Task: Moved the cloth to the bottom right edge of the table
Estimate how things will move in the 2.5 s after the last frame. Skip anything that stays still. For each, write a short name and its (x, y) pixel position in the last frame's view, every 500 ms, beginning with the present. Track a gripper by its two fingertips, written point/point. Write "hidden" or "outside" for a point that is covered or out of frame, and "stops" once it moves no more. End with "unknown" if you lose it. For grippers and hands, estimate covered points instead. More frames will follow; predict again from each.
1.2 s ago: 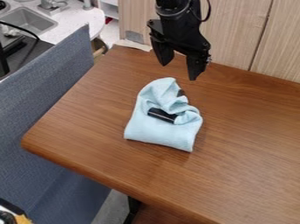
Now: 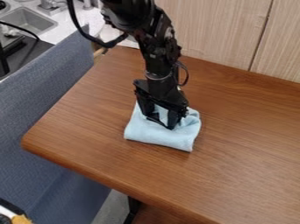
light blue cloth: (164, 119) (164, 119) (180, 121) (200, 139) (220, 157) (236, 172)
black robot gripper: (148, 116)/(171, 129) (149, 116)/(172, 130) (165, 118)/(188, 132) (185, 129)/(209, 147) (206, 140)/(231, 163) (223, 149)/(248, 175)

